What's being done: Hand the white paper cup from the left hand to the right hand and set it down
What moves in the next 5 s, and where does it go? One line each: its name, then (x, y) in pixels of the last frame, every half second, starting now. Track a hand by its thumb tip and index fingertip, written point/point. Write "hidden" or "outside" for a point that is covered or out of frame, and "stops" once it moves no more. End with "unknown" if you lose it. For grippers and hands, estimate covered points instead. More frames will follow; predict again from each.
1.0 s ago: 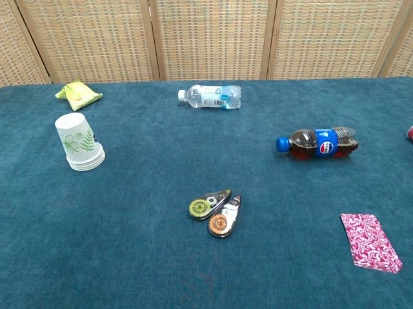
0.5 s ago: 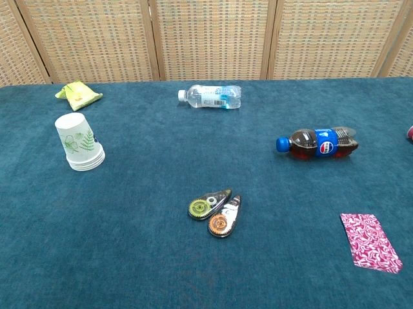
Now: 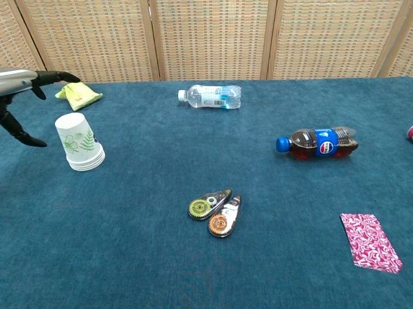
white paper cup with leaf print: (78, 139) (78, 138) (78, 137) (85, 122) (138, 98) (239, 93) (264, 86) (268, 88) (266, 91) stops
stack of white paper cups: (81, 145) (81, 144) (81, 143) (90, 128) (147, 104) (249, 96) (275, 88) (278, 90) (276, 91) (276, 86) (278, 87)
left robot hand: (46, 145)/(80, 80) (70, 149)/(93, 114) (73, 143)/(89, 113) (79, 126)/(87, 100) (128, 96)/(130, 75) (225, 84)/(223, 71) (251, 76)/(248, 66) (256, 78)/(252, 70) (256, 85)/(251, 77) (256, 93)/(249, 82) (254, 94)/(247, 83)
right robot hand: outside outside outside outside outside (412, 80)/(389, 10) (355, 92)/(313, 29) (314, 91)/(277, 40) (299, 81)/(276, 52) (294, 70)/(285, 62) (298, 71)/(294, 66)

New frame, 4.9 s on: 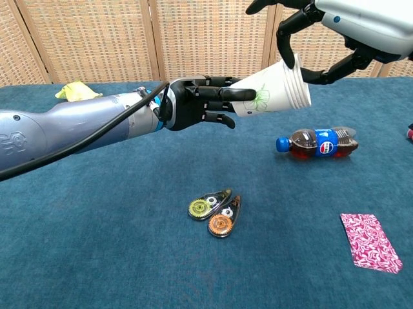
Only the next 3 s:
white paper cup with leaf print: (265, 90) (253, 88) (224, 84) (134, 96) (70, 129) (84, 143) (83, 142)
stack of white paper cups: (276, 88) (287, 83) (304, 81) (336, 99) (351, 136) (378, 194) (376, 198)
left robot hand: (256, 95)/(250, 84) (243, 91)/(236, 81) (212, 84)/(206, 76) (125, 98)/(127, 76) (60, 133)/(71, 109) (43, 126)/(69, 70) (0, 97)/(22, 45)
right robot hand: (296, 72)/(292, 68) (307, 66)/(305, 62) (333, 64)/(331, 58) (359, 82)/(356, 80) (363, 122)/(356, 124) (366, 106)/(282, 83) outside

